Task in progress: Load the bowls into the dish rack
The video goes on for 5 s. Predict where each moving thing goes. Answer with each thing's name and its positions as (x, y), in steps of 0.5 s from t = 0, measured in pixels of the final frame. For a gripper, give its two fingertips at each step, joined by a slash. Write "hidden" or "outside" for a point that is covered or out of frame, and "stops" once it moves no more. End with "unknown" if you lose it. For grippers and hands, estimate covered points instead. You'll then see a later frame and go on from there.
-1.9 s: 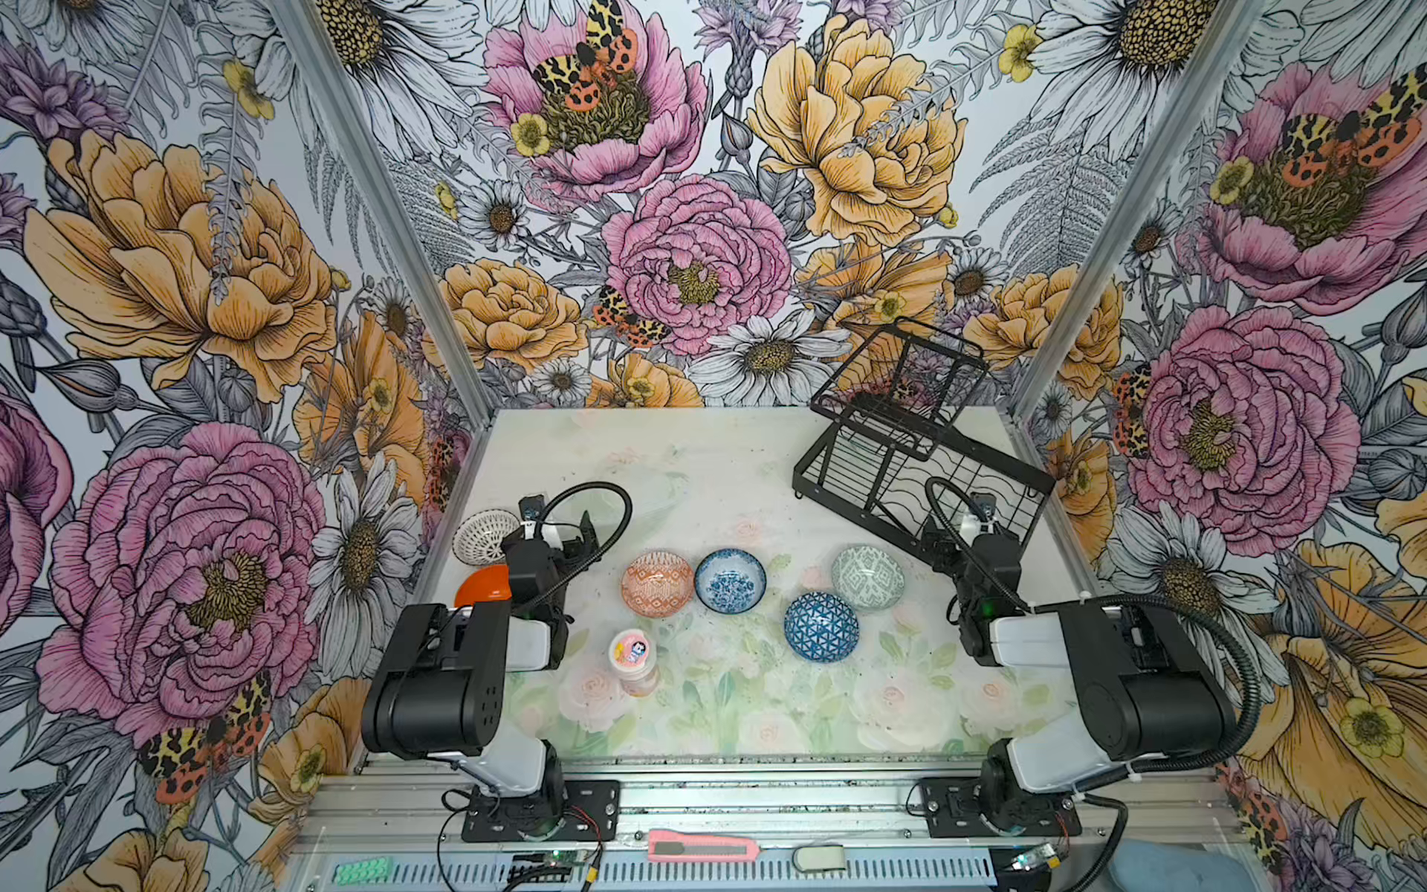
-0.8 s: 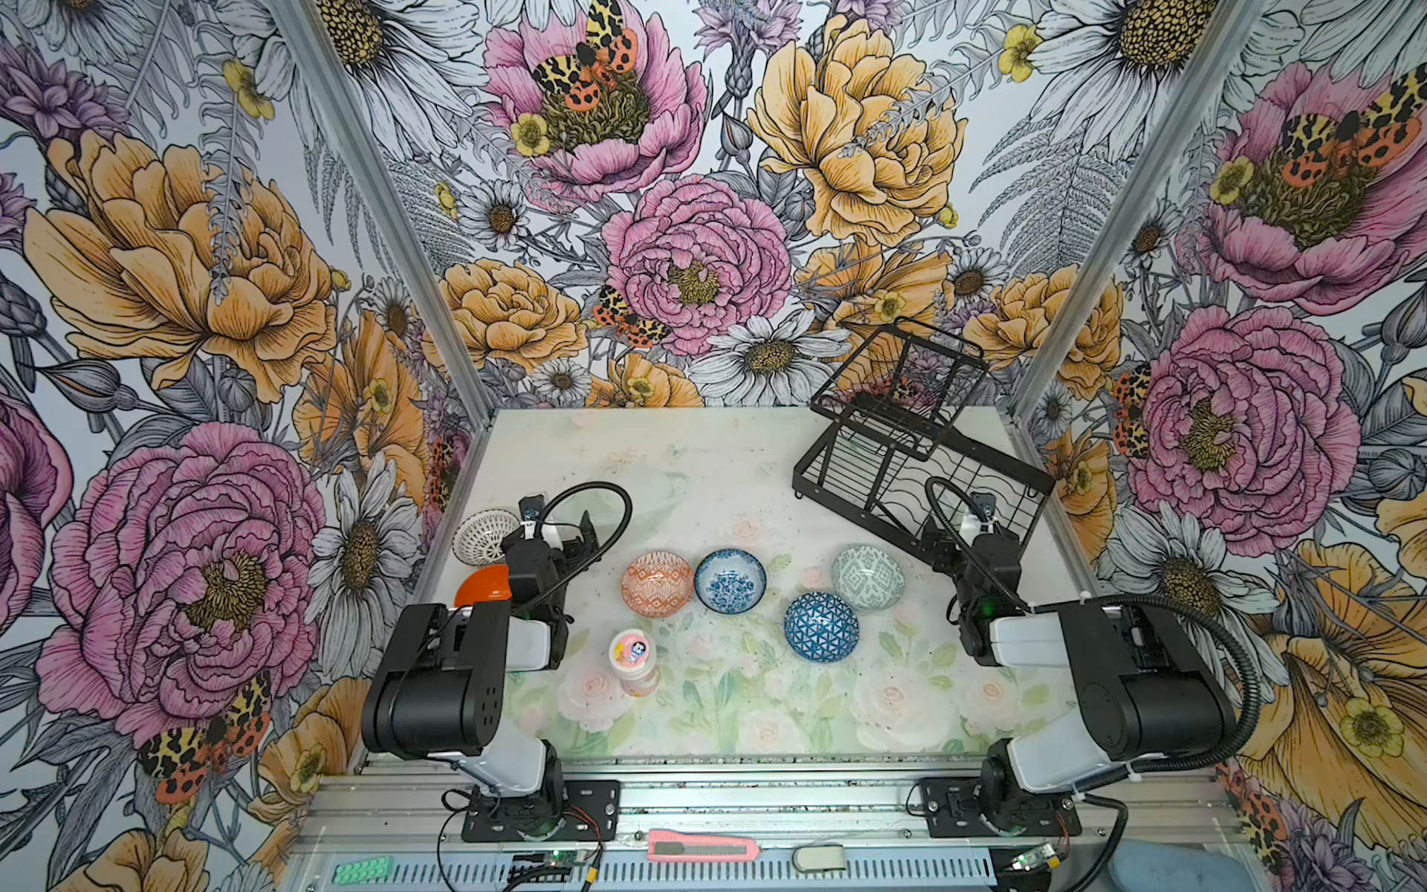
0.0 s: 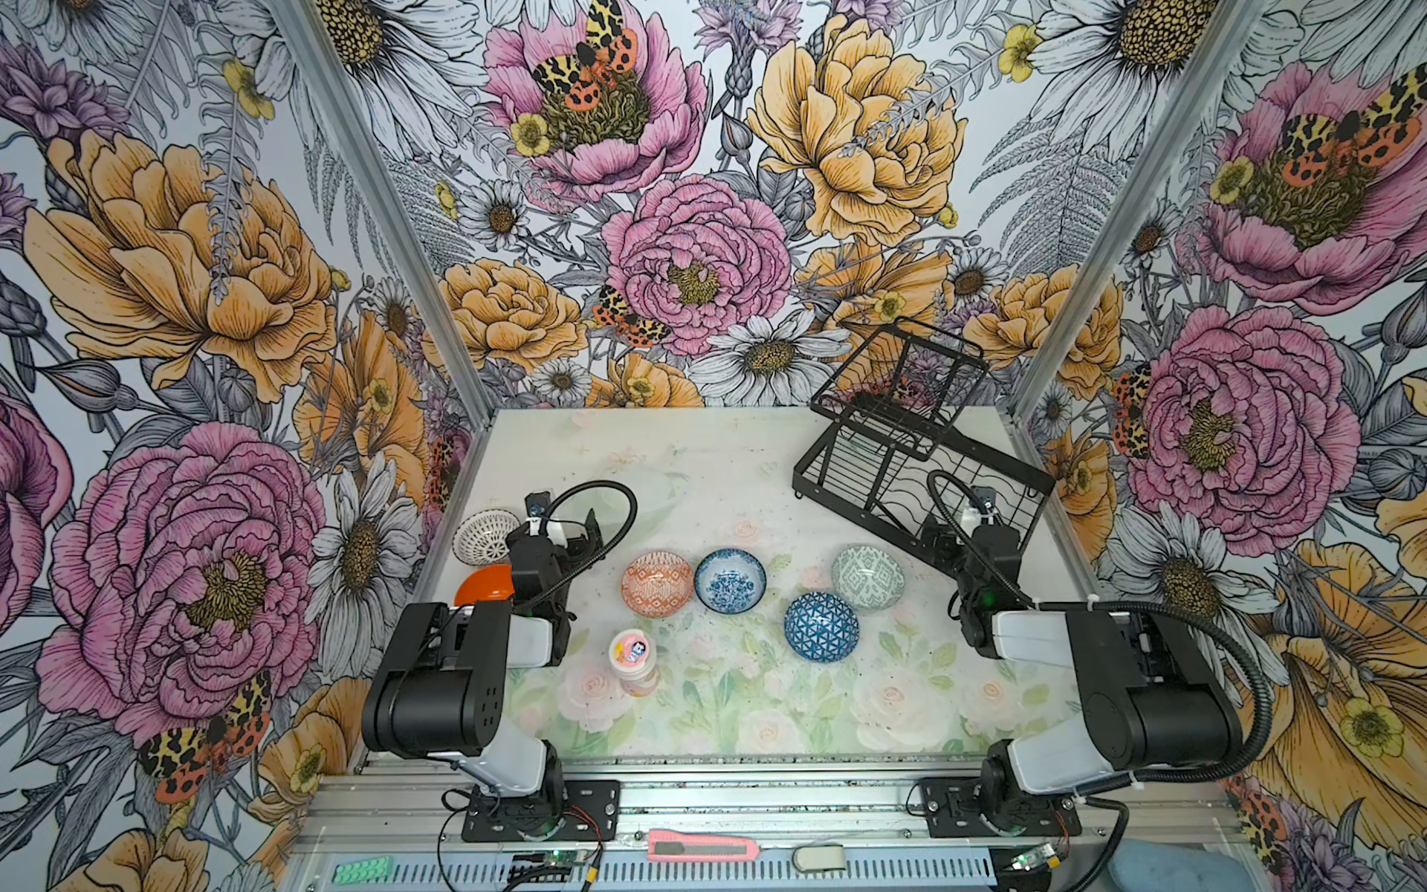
black wire dish rack: (916, 462) (916, 462) (916, 462) (916, 462) (916, 462) (915, 462) (907, 462) (863, 457) (830, 450) (791, 448) (755, 445)
left gripper: (553, 515)/(593, 511) (546, 497)/(586, 493) (598, 433)/(638, 430) (655, 403)/(688, 404) (702, 406)/(732, 408) (717, 403)/(746, 407) (711, 401)/(740, 406) (682, 390)/(711, 395) (642, 395)/(673, 395) (610, 395)/(642, 395) (581, 397)/(614, 397)
right gripper: (923, 517)/(961, 508) (943, 500)/(977, 488) (957, 491)/(981, 468) (986, 511)/(1013, 485) (987, 524)/(1012, 497) (993, 532)/(1014, 507) (997, 531)/(1008, 517) (961, 515)/(968, 504) (932, 495)/(936, 484) (895, 485)/(897, 474) (858, 475)/(858, 464)

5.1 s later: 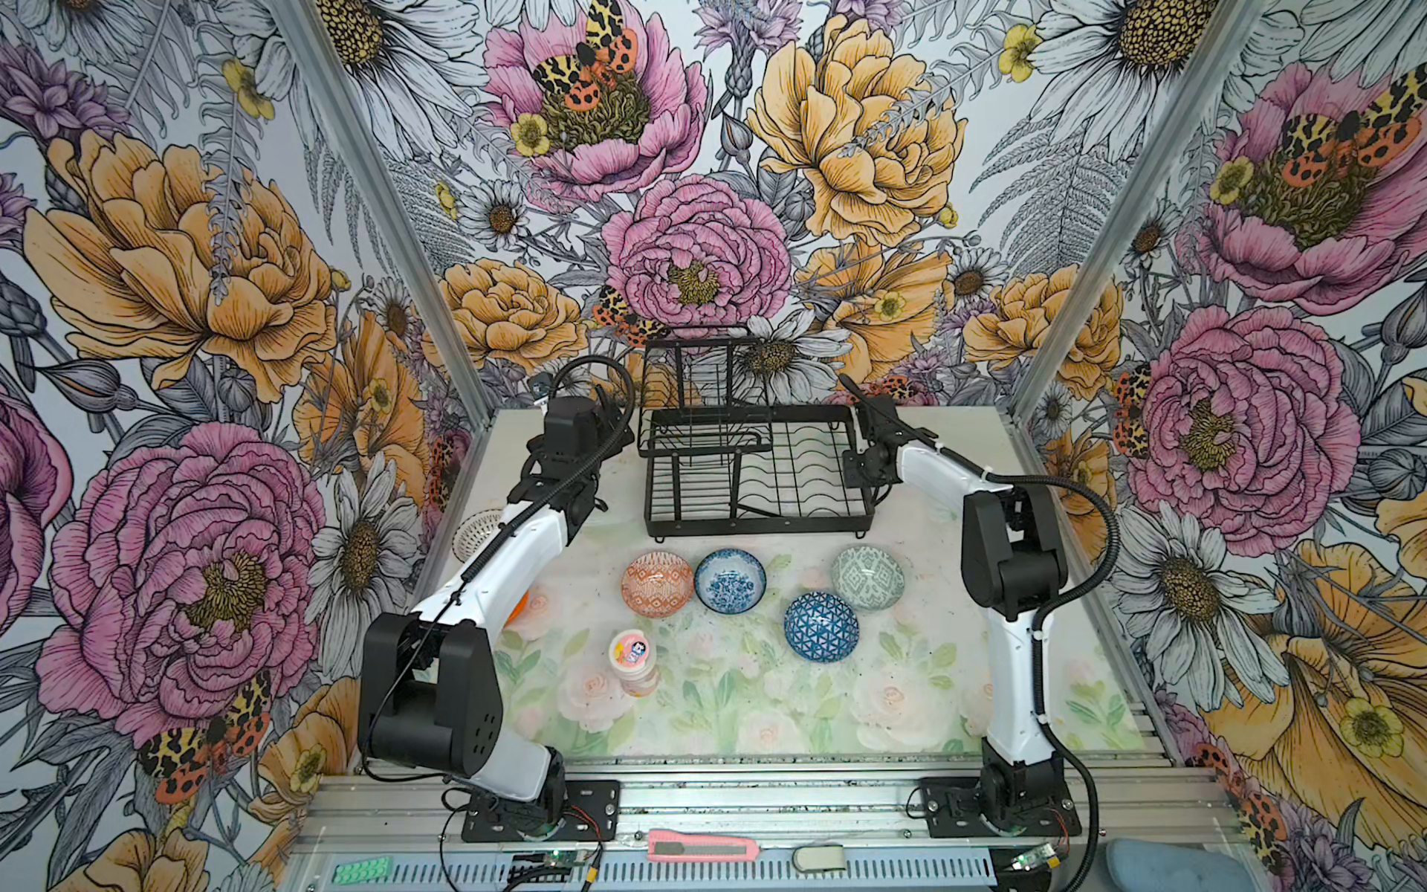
black wire dish rack: (749, 444) (734, 441) (726, 439) (724, 437) stops
left gripper: (578, 399)/(611, 399) (566, 408)/(599, 408) (560, 412)/(593, 412) (555, 415)/(589, 415) (555, 415)/(589, 415) (551, 415)/(584, 415) (540, 419)/(573, 419) (533, 426)/(566, 426) (495, 446)/(531, 446) (457, 482)/(493, 488) (455, 533)/(477, 537)
right gripper: (852, 473)/(852, 462) (838, 470)/(838, 458) (831, 468)/(831, 456) (829, 466)/(829, 455) (825, 464)/(825, 453) (823, 464)/(823, 453) (823, 464)/(823, 453) (816, 471)/(816, 446) (805, 462)/(805, 435) (800, 408)/(803, 377) (787, 388)/(787, 355)

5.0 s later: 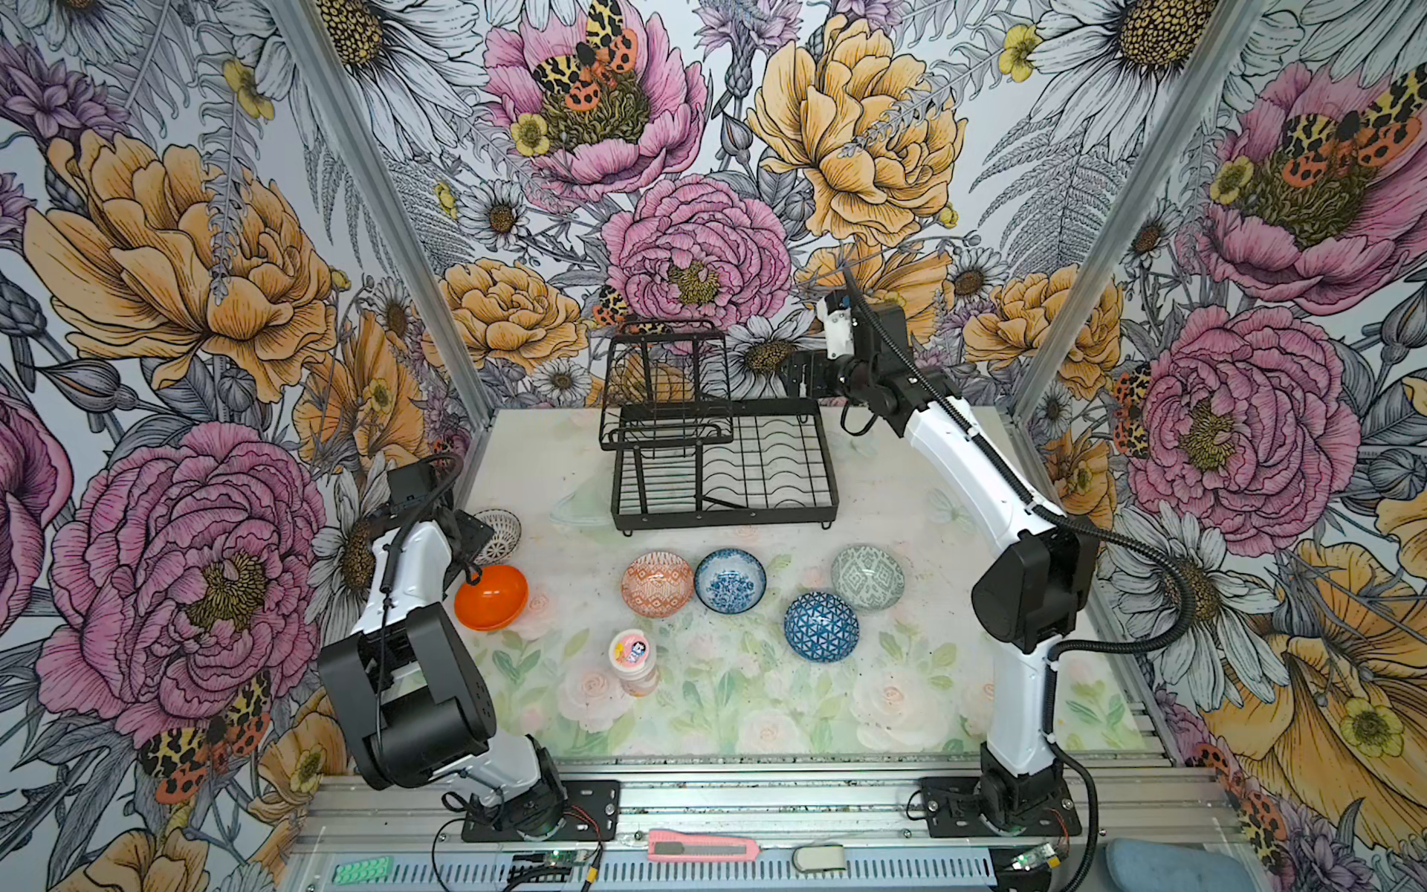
white bowl with dark lattice pattern: (488, 535) (488, 535) (488, 535) (490, 533) (496, 524) (503, 476) (534, 373) (630, 305) (728, 315) (766, 330) (778, 323)
left gripper: (455, 533)/(477, 537) (461, 544)/(484, 540) (468, 549)/(482, 540) (473, 545)/(481, 539) (481, 538)/(487, 531) (486, 492)/(494, 485) (515, 396)/(524, 389) (606, 331)/(615, 324) (700, 338)/(709, 331) (738, 350)/(747, 343) (747, 338)/(758, 338)
right gripper: (787, 388)/(787, 355) (792, 375)/(792, 341) (794, 370)/(794, 337) (797, 366)/(797, 333) (802, 360)/(804, 326) (811, 349)/(814, 317) (817, 333)/(819, 302) (815, 323)/(817, 292) (808, 332)/(811, 300) (803, 344)/(808, 311) (804, 350)/(808, 323)

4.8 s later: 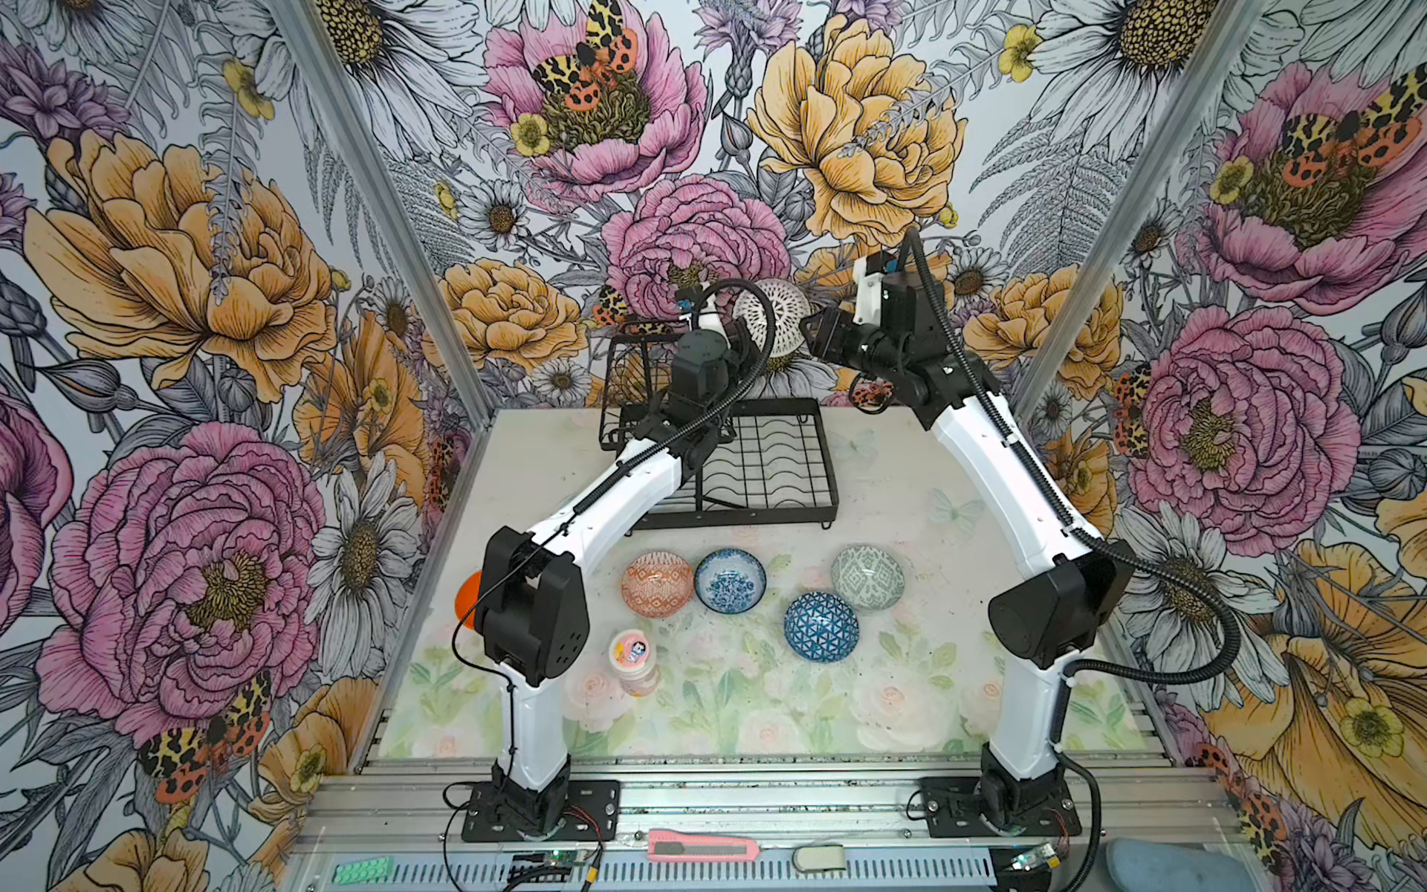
white bowl with dark lattice pattern: (771, 319) (791, 331) (802, 340) (809, 360) (798, 391) (773, 416) (757, 418) (747, 417) (737, 416) stops
left gripper: (742, 339)/(751, 332) (756, 337)/(771, 348) (748, 329)/(772, 348) (681, 309)/(708, 338) (601, 319)/(626, 349) (559, 354)/(585, 376) (555, 371)/(581, 388) stops
right gripper: (800, 348)/(805, 317) (812, 356)/(815, 334) (820, 358)/(822, 345) (824, 374)/(826, 363) (809, 402)/(813, 391) (782, 424)/(787, 412) (765, 425)/(770, 414) (754, 424)/(759, 413) (747, 424)/(751, 413) stops

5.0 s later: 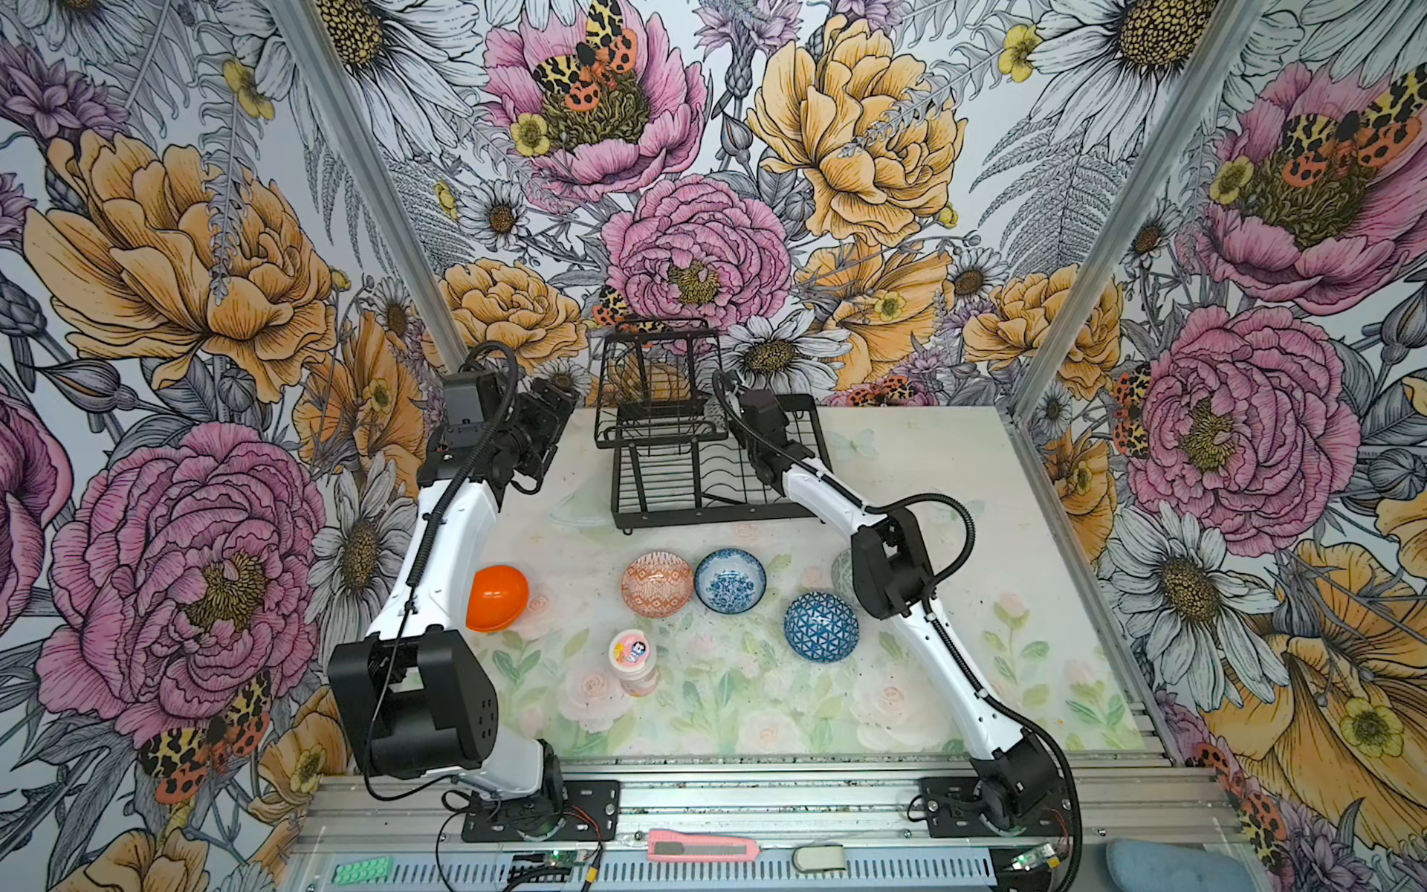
left gripper: (553, 379)/(578, 397) (558, 381)/(582, 399) (563, 378)/(587, 397) (567, 375)/(594, 397) (570, 376)/(595, 399) (572, 378)/(597, 400) (575, 380)/(600, 401) (579, 381)/(603, 401) (583, 381)/(607, 401) stops
right gripper: (740, 424)/(745, 413) (738, 424)/(742, 413) (736, 424)/(741, 413) (733, 425)/(737, 414) (730, 428)/(734, 416) (726, 429)/(731, 418) (722, 432)/(726, 421) (717, 436)/(721, 425) stops

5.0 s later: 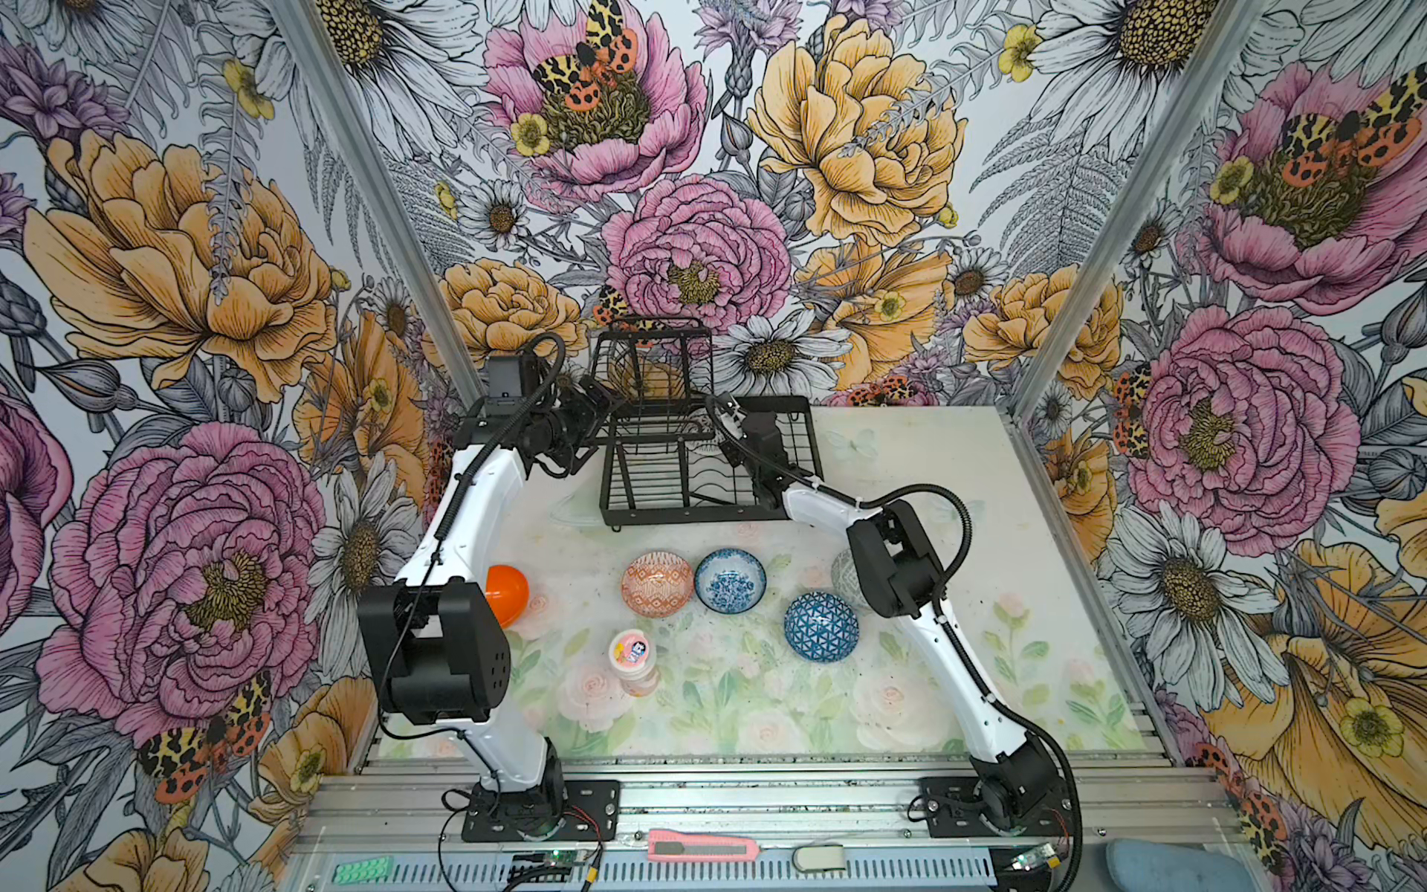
left gripper: (591, 379)/(615, 401) (591, 379)/(613, 401) (581, 385)/(603, 405) (573, 393)/(595, 411) (561, 409)/(583, 424) (548, 436)/(572, 449) (544, 473)/(570, 489) (545, 501)/(572, 519) (566, 509)/(592, 529) (593, 514)/(615, 535) (598, 504)/(620, 529)
right gripper: (720, 446)/(727, 430) (722, 448)/(731, 426) (732, 447)/(741, 422) (743, 446)/(752, 419) (767, 451)/(776, 423) (792, 456)/(799, 427) (805, 456)/(810, 427) (815, 454)/(819, 425) (814, 447)/(816, 418) stops

